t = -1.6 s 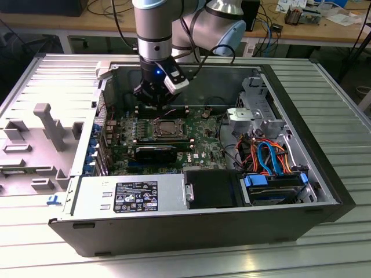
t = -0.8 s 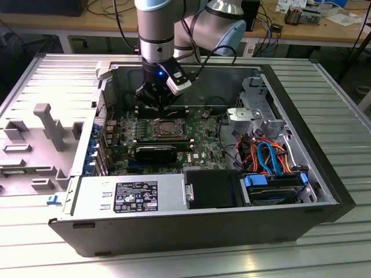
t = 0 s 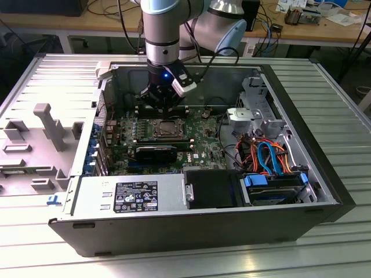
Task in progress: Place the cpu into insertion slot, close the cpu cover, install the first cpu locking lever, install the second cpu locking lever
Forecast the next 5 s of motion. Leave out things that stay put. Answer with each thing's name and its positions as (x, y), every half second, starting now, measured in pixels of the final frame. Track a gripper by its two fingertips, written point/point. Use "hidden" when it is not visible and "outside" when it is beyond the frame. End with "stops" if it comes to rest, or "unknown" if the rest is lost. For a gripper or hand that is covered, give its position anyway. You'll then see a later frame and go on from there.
gripper: (166, 117)/(165, 117) (168, 118)/(168, 118) (170, 118)/(170, 118) (172, 119)/(172, 119) (173, 117)/(172, 117) (173, 117)/(173, 117) (173, 116)/(173, 116) stops

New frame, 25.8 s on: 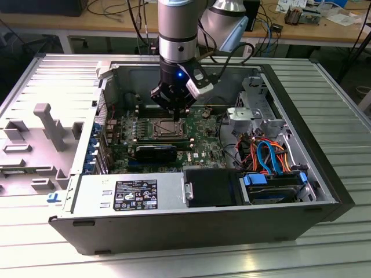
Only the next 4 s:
gripper: (176, 119)/(176, 119) (177, 121)/(177, 121) (179, 124)/(178, 124) (179, 127)/(179, 127) (179, 129)/(179, 129) (180, 132)/(180, 132) (180, 134)/(180, 134) (180, 135)/(180, 135) (178, 136)/(178, 136)

